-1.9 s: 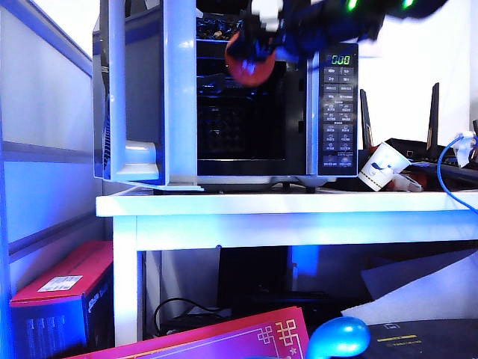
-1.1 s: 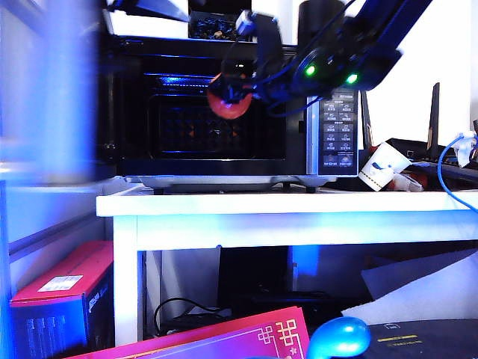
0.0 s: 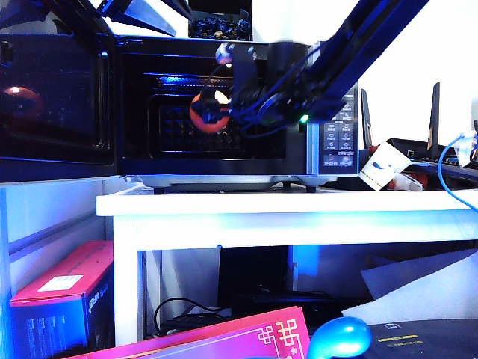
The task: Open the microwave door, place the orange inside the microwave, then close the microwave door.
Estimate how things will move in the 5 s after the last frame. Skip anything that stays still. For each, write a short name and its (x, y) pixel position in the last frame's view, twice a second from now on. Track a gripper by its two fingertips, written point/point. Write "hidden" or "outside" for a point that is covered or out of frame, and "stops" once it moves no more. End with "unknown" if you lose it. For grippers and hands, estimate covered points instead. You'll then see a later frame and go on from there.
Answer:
orange: (210, 112) (214, 130) (216, 136) (219, 141) (215, 141) (215, 141) (220, 141) (219, 141) (230, 140) (231, 140) (235, 140)
robot's right gripper: (191, 107)/(218, 107) (196, 127)/(224, 126) (193, 130)/(226, 129) (189, 120)/(222, 119) (191, 136)/(222, 131) (194, 150)/(223, 138) (202, 157)/(229, 141) (206, 159)/(232, 138) (209, 142)/(235, 120) (210, 140)/(236, 119) (224, 127)/(249, 105)

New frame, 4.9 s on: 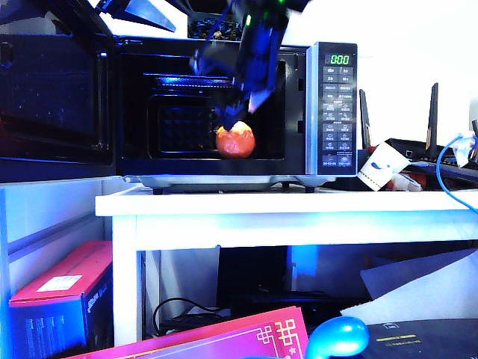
orange: (235, 140) (234, 140) (234, 140) (235, 140) (235, 140) (237, 140) (247, 141) (247, 143) (249, 144) stops
robot's left gripper: (175, 41)/(193, 27) (175, 41)/(193, 27) (175, 41)/(193, 27) (174, 40)/(193, 26) (174, 40)/(193, 26) (175, 40)/(193, 25) (175, 39)/(193, 25) (169, 16)/(188, 2) outside outside outside
robot's right gripper: (223, 135)/(248, 112) (220, 139)/(246, 117) (231, 129)/(258, 108) (228, 118)/(248, 109) (218, 130)/(233, 125) (217, 143)/(232, 137) (229, 129)/(245, 121) (246, 78)/(263, 70) outside outside outside

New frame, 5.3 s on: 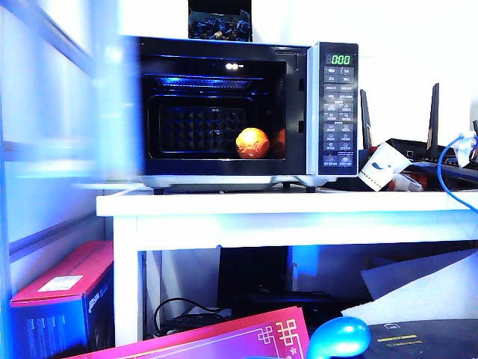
black microwave door: (93, 91) (163, 92) (205, 93) (212, 98) (212, 102) stops
robot's left gripper: outside outside outside (233, 4)/(234, 3) (239, 29)/(241, 29) (248, 47)/(249, 47) (259, 62)/(260, 61) (245, 71)/(246, 71) outside outside outside

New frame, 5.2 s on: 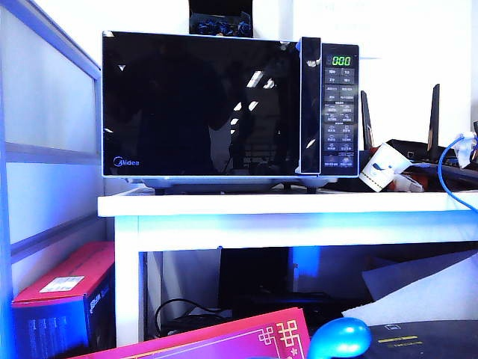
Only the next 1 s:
robot's left gripper: outside (17, 101)/(19, 100) outside/(2, 181)

